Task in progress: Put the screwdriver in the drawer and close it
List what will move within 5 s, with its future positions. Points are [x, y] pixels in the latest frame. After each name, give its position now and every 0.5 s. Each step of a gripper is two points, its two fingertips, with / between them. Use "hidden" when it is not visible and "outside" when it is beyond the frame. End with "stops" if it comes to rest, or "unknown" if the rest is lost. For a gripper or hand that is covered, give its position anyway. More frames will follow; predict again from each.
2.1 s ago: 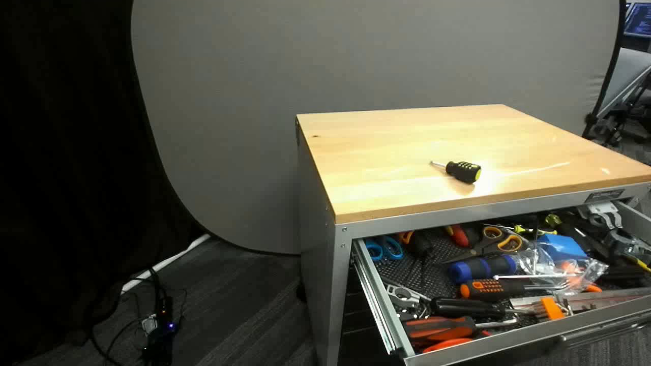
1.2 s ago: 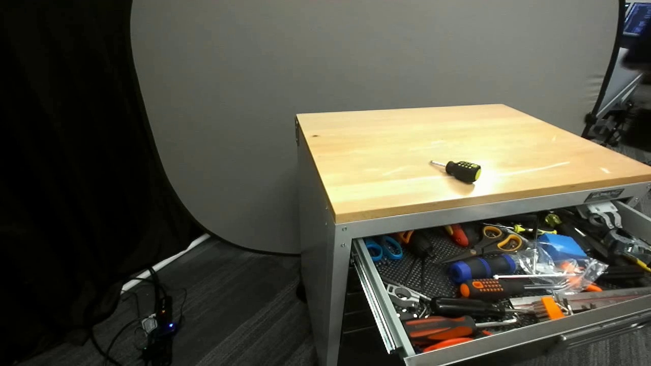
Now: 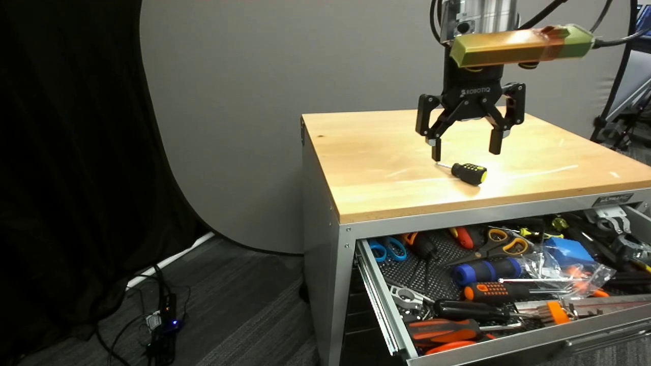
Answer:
stubby black and yellow screwdriver: [464, 173] [464, 173] [464, 173] [464, 173] [466, 173] [477, 172] [499, 178] [527, 189] [530, 230] [531, 273] [530, 299]
gripper: [492, 154]/[438, 162] [488, 154]/[439, 165] [489, 153]/[442, 165] [487, 156]/[440, 168] [481, 166]/[450, 175] [484, 178]/[468, 182] [515, 167]/[496, 171] [541, 194]/[519, 196] [576, 236]/[549, 234] [558, 279]/[531, 272] [582, 289]/[518, 274]

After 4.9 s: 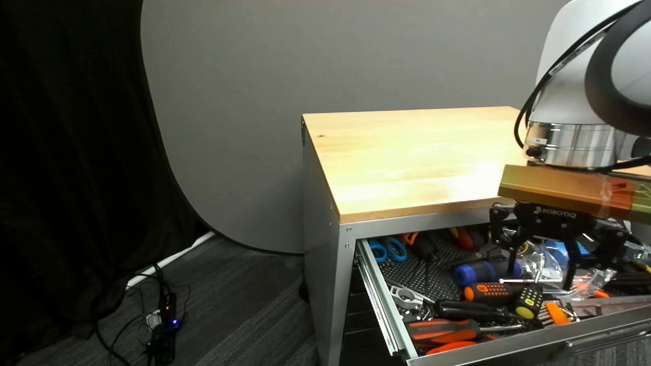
stubby black and yellow screwdriver: [530, 299] [530, 299] [530, 299] [530, 299] [526, 294] [513, 279] [489, 253] [471, 237] hidden hidden hidden
metal tool drawer: [522, 291] [522, 291] [522, 291] [522, 291] [519, 287] [511, 272] [503, 255] [496, 244] [493, 238] stops
gripper: [563, 286]/[513, 273] outside/[564, 296] outside/[638, 359] outside [582, 358]/[579, 357] [557, 337]/[553, 335] [513, 297]/[510, 295] [485, 270]/[483, 269] [472, 264]/[470, 263] [449, 263]/[447, 261] [452, 273]/[447, 272]

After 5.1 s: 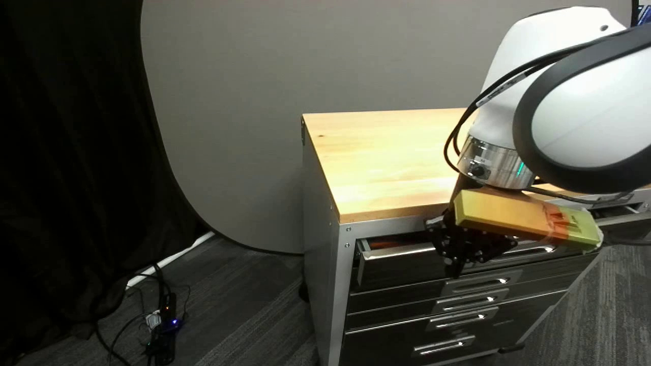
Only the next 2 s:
gripper: [453, 276]/[448, 276] [446, 277]/[444, 277] [414, 258]/[412, 258] [447, 260]/[431, 262] [536, 191]/[490, 207]

